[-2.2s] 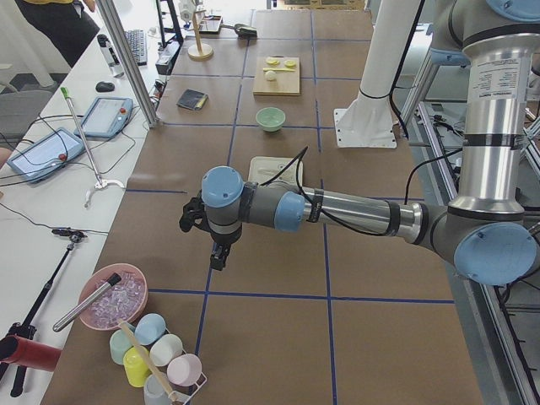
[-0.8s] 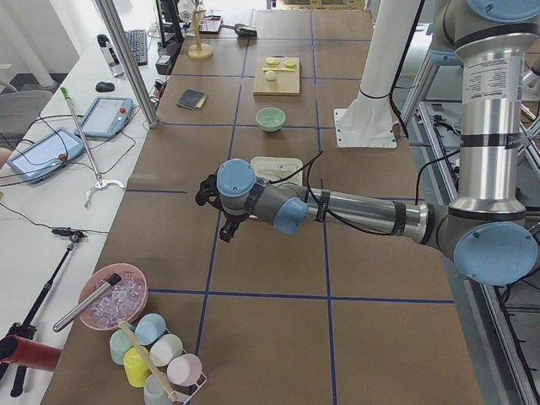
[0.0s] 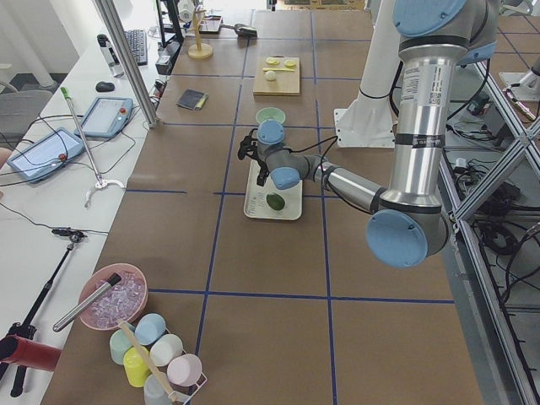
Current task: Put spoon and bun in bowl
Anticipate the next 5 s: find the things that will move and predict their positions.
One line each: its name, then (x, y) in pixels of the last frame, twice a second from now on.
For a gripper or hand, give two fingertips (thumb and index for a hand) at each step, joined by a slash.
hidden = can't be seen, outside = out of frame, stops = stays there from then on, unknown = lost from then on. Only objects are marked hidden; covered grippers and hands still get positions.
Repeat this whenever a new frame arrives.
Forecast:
white spoon: hidden (283, 175) (283, 175) (283, 175) (283, 175) (277, 149) (270, 120) (267, 120) (265, 119) (262, 119) hidden
left gripper: (259, 184)/(262, 186) (260, 173)/(263, 175) (261, 173)/(264, 175) (262, 175)/(266, 176) (264, 171)/(266, 173) (262, 145)/(264, 146) (259, 116)/(261, 117) (256, 117)/(258, 119) (253, 118)/(255, 120) (249, 120)/(252, 122) (235, 140)/(238, 142)
right gripper: outside outside outside outside outside outside outside outside outside (270, 22)/(270, 20) (272, 39)/(272, 37)

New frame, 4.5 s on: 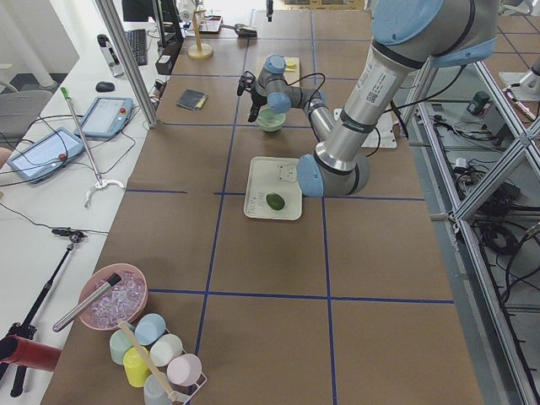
round white bun: hidden hidden hidden (270, 75) (270, 75) (269, 75) (268, 74) (268, 84) (269, 97) (270, 110) (272, 116)
left gripper: (250, 120)/(252, 121) (235, 139)/(238, 141) (221, 159)/(224, 161) (213, 169)/(217, 171) (213, 169)/(217, 172) (213, 169)/(218, 171) (213, 167)/(218, 170) (213, 168)/(217, 171) (213, 170)/(217, 172) (213, 171)/(217, 173) (213, 180)/(217, 182)
right gripper: (270, 22)/(270, 19) (272, 39)/(272, 36) (273, 56)/(274, 53) (273, 69)/(274, 65) (272, 77)/(272, 73) (270, 80)/(270, 76) (268, 79)/(269, 74) (267, 88)/(268, 84) (266, 99)/(268, 95) (266, 109)/(268, 106) (262, 93)/(264, 90)
human hand on the left: outside outside outside (71, 46)/(76, 53) (94, 70)/(102, 75) (104, 80)/(113, 85) stops
human hand on the right: outside outside outside (98, 16)/(102, 20) (102, 29)/(108, 31) (105, 35)/(111, 36) (105, 35)/(111, 35) (110, 33)/(117, 32) (117, 30)/(124, 28) (123, 28)/(131, 25) (127, 31)/(136, 28)

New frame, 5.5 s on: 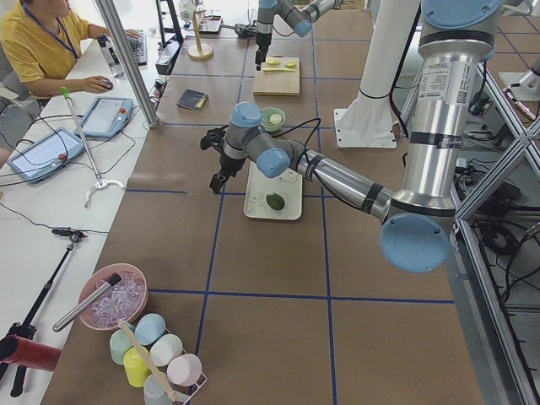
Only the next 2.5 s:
left gripper: (213, 191)/(217, 193) (218, 215)/(222, 217) (222, 239)/(227, 241) (227, 264)/(232, 265) (228, 269)/(233, 271) (230, 272)/(235, 274)
right gripper: (258, 70)/(259, 67) outside outside outside outside (270, 13)/(270, 10)

